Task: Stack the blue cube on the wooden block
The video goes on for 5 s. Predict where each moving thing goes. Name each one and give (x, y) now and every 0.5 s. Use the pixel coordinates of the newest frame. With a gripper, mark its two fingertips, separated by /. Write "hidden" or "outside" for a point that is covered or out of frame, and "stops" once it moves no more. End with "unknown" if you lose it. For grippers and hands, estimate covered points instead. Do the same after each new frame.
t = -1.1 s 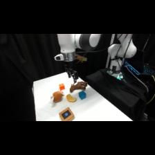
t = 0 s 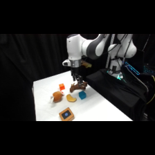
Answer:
blue cube: (82, 95) (82, 95) (82, 95) (82, 95) (82, 95) (83, 96) (84, 94) (86, 92) (82, 91) (75, 93) (68, 98)
gripper: (74, 80)/(79, 86) (77, 84)/(82, 89) (78, 87)/(82, 92) (79, 90)/(83, 95) (80, 92)/(85, 98) (82, 95)/(84, 99) (82, 95)/(85, 98) (85, 92)/(88, 95) (81, 90)/(84, 94) (74, 92)/(77, 96) (67, 97)/(70, 101)

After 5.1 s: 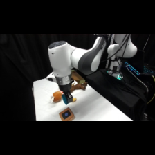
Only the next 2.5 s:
blue cube: (67, 99) (64, 105) (64, 110) (66, 113) stops
gripper: (66, 97)/(69, 102) (64, 103)/(66, 109) (64, 107)/(66, 113) (65, 110)/(68, 116) (65, 109)/(68, 118) (63, 107)/(67, 118)

